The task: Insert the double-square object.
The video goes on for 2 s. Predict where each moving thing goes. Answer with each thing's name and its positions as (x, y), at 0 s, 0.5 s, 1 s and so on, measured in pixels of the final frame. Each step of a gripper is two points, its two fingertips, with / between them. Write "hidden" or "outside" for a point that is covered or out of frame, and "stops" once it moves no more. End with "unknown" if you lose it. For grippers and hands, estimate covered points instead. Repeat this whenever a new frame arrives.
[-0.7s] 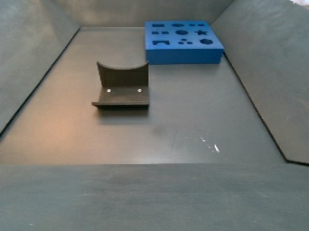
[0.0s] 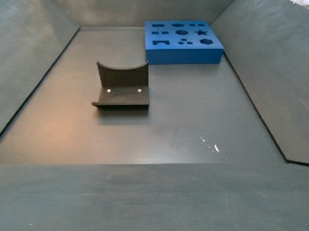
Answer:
purple double-square peg: hidden (167, 3) (162, 9) (162, 15) (161, 23)
robot gripper: outside outside (151, 7)/(171, 8) (152, 13)/(172, 13) (151, 22)/(171, 22)

